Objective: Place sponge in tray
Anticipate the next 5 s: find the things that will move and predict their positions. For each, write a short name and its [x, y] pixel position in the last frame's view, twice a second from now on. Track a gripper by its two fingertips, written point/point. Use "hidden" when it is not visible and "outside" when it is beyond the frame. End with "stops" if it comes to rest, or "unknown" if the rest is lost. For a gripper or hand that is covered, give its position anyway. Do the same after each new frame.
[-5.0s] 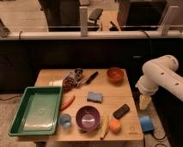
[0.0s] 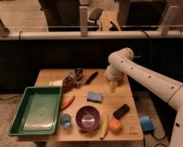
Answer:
robot's right gripper: [110, 91]/[103, 74] [111, 88]/[104, 72] [111, 86]/[105, 71] [110, 83]/[105, 71] [108, 78]/[106, 73] [105, 75]/[105, 74] [103, 75]/[102, 74] [101, 75]/[100, 73] [97, 74]/[96, 73] [97, 77]/[94, 72] [98, 86]/[90, 72]

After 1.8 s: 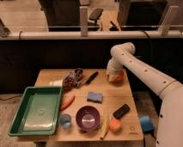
robot's right gripper: [109, 81]/[105, 72] [106, 76]/[105, 74] [104, 75]/[103, 74] [102, 75]/[101, 73] [99, 74]/[98, 73] [96, 74]/[95, 72] [98, 83]/[92, 72] [98, 89]/[90, 74] [96, 93]/[89, 78] [94, 98]/[88, 83] [95, 102]/[89, 87]

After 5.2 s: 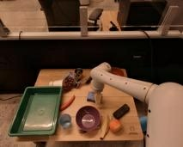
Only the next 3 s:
robot's right gripper: [95, 102]/[90, 87] [96, 103]/[91, 88] [96, 104]/[90, 89] [95, 103]/[90, 91] [93, 98]/[92, 95] [93, 96]/[92, 95] [93, 95]/[93, 94]

